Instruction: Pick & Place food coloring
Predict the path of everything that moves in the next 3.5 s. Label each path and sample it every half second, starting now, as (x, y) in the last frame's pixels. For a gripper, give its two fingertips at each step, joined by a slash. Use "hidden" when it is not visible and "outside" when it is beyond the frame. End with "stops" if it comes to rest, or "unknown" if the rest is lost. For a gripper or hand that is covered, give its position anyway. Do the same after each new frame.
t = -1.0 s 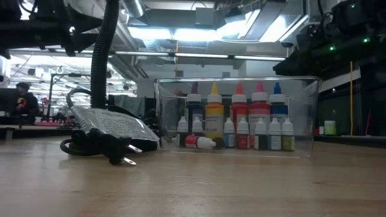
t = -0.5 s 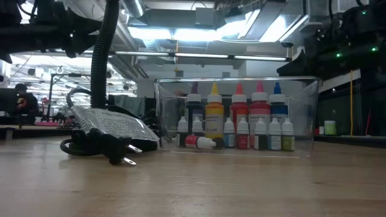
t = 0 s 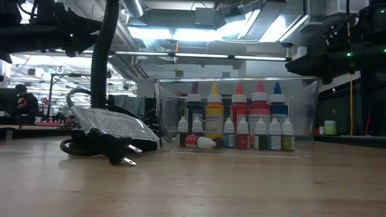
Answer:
robot's left gripper: (104, 37)/(106, 26) (104, 37)/(106, 26) (107, 51)/(109, 40) (107, 69)/(110, 58) stops
robot's right gripper: (284, 66)/(287, 70) (294, 77)/(297, 80) (302, 86)/(306, 89) (303, 89)/(306, 91) (302, 94)/(306, 96) stops

